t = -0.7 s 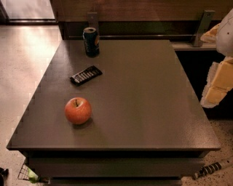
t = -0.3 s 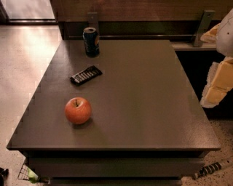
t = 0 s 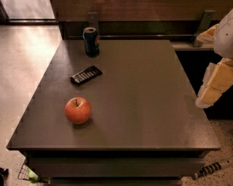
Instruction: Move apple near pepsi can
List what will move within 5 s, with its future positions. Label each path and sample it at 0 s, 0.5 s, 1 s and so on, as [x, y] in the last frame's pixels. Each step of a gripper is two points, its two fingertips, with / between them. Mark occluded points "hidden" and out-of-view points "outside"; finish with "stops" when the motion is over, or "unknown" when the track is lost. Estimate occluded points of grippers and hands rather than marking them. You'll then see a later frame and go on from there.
robot gripper: [199, 105]/[198, 38] [170, 108]/[172, 44] [147, 110]/[150, 49] [127, 110]/[131, 54] [114, 116]/[119, 62] [99, 126]/[105, 76] [88, 133]/[93, 84] [79, 134]/[82, 92] [70, 127]/[71, 100] [69, 126]/[70, 101] [70, 121]/[72, 96]

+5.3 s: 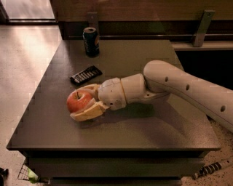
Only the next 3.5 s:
red apple: [80, 103] [90, 81] [100, 58] [108, 44] [110, 46] [112, 47] [112, 50] [112, 50]
robot gripper: [72, 116]/[74, 92] [82, 92]/[85, 71] [92, 67]/[95, 51] [100, 51]/[103, 38] [102, 52]/[105, 40] [103, 53]/[107, 42] [104, 56]/[108, 46] [104, 56]/[107, 45]

